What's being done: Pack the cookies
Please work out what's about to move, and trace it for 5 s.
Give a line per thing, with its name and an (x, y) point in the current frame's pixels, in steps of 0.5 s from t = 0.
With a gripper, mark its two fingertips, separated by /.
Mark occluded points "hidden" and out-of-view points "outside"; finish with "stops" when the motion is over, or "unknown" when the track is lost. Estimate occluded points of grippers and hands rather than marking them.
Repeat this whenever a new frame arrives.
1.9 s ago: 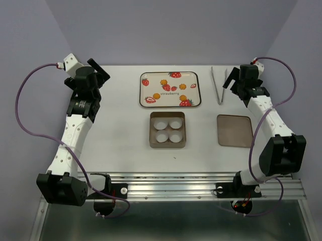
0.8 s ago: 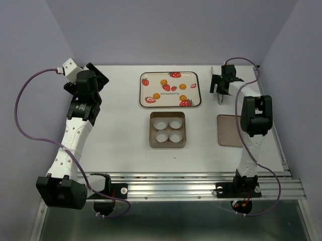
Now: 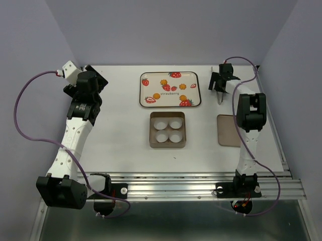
metal tongs: (219, 85) (220, 85) (222, 83) (222, 82) (201, 90) (192, 92) (191, 92) (190, 93) (190, 93) (192, 90) (193, 102)
robot's left gripper: (83, 91)/(98, 78) (84, 92)/(98, 79) (84, 94)/(98, 80) (87, 94)/(101, 81) (99, 96)/(112, 85) (103, 99)/(117, 89) (103, 100)/(117, 89) (104, 102)/(117, 91) (104, 102)/(117, 91) (106, 101)/(120, 91) (116, 102)/(130, 93)
robot's right gripper: (214, 89)/(226, 91) (217, 88)/(225, 90) (219, 89)/(225, 91) (221, 82)/(227, 83) (199, 94)/(205, 93) (192, 95)/(199, 94) (190, 95)/(198, 93) (190, 96)/(197, 94) (191, 97)/(196, 95) (192, 93)/(197, 92) (194, 102)/(199, 101)

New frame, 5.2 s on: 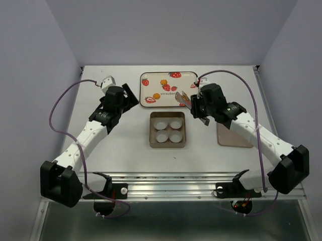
metal tongs: (192, 108) (191, 118) (188, 126) (187, 131) (186, 132) (185, 131) (183, 125) (178, 108) (174, 93) (172, 93) (172, 93)
flower-shaped orange cookie: (184, 97) (182, 106) (179, 116) (177, 122) (176, 123) stops
robot's left gripper: (120, 106)/(135, 98) (121, 113)/(135, 105) (119, 116)/(134, 108) (119, 117)/(134, 109) (119, 116)/(134, 108) (119, 116)/(134, 108) (118, 116)/(133, 108) (119, 116)/(134, 108) (122, 110)/(137, 102) stops
robot's right gripper: (193, 110)/(198, 109) (188, 131)/(193, 128) (187, 133)/(193, 131) (187, 134)/(192, 132) (186, 135)/(192, 132) (184, 134)/(192, 131) (184, 131)/(190, 128) (176, 111)/(183, 108) (171, 96)/(178, 94) stops

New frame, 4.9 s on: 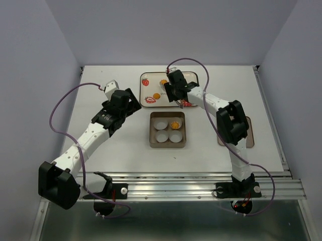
metal tongs: (172, 93) (171, 92) (171, 91) (171, 91) (171, 89) (174, 89) (183, 97) (174, 120) (175, 128) (175, 131) (176, 133)
flower-shaped orange cookie: (164, 82) (164, 82) (164, 82) (164, 82) (165, 79) (167, 79) (174, 86) (163, 108) (163, 116) (164, 120) (165, 123)
robot's left gripper: (122, 111)/(137, 103) (122, 111)/(137, 103) (121, 111)/(136, 102) (121, 111)/(136, 102) (121, 111)/(136, 102) (121, 111)/(135, 102) (121, 117)/(135, 108) (119, 121)/(134, 112) (118, 124)/(133, 115) stops
robot's right gripper: (172, 97)/(180, 95) (171, 96)/(179, 93) (170, 95)/(177, 93) (171, 95)/(176, 93) (171, 94)/(176, 92) (174, 92)/(179, 91) (182, 101)/(187, 99) (175, 124)/(180, 121) (175, 131)/(179, 128) (176, 134)/(180, 131) (176, 136)/(181, 134)

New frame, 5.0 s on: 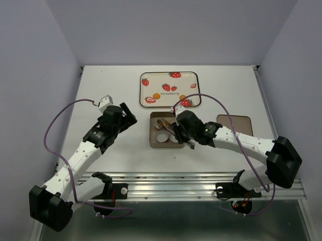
metal tongs: (176, 133) (175, 133) (175, 132) (175, 130) (181, 114) (188, 106) (190, 105) (190, 107) (190, 107) (191, 104) (193, 102)
round orange cookie: (183, 98) (183, 98) (183, 98) (183, 98) (183, 98) (183, 98) (183, 98) (183, 98) (183, 97) (185, 95) (185, 90)
robot's right gripper: (176, 136)/(181, 134) (175, 136)/(180, 133) (174, 137)/(181, 132) (175, 135)/(181, 130) (178, 121)/(186, 118) (188, 105)/(196, 103) (190, 109)/(197, 107) (189, 111)/(197, 109) (189, 111)/(195, 109) (190, 108)/(196, 106) (192, 105)/(198, 104)

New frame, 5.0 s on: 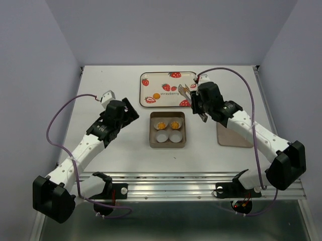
metal tongs: (193, 102) (187, 130) (190, 139) (190, 143) (189, 142) (189, 141) (188, 140) (188, 140) (188, 140) (188, 140) (186, 136)
round orange cookie: (185, 90) (177, 119) (178, 130) (178, 135) stops
robot's left gripper: (121, 120)/(136, 112) (123, 124)/(138, 117) (124, 126)/(138, 119) stops
robot's right gripper: (192, 106)/(197, 105) (187, 133)/(192, 131) (191, 142)/(196, 140) (191, 145)/(195, 142) (190, 145)/(194, 141) (189, 143)/(194, 140) stops

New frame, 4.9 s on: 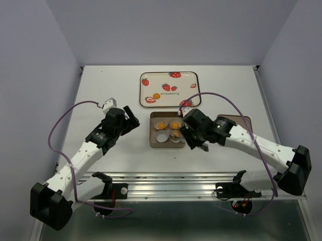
metal tongs: (188, 140) (179, 121) (169, 107) (162, 103) (163, 103) (164, 103) (169, 112) (175, 123) (176, 135) (177, 141) (176, 142)
round orange cookie: (156, 96) (156, 96) (156, 96) hidden hidden hidden hidden (165, 115) (164, 126) (165, 133) (163, 136)
robot's right gripper: (189, 143)/(195, 139) (184, 129)/(190, 124) (168, 107)/(176, 103) (162, 106)/(170, 102) (162, 107)/(170, 103) (164, 107)/(169, 105) (168, 99)/(173, 96) (177, 124)/(182, 121) (177, 143)/(181, 139) stops

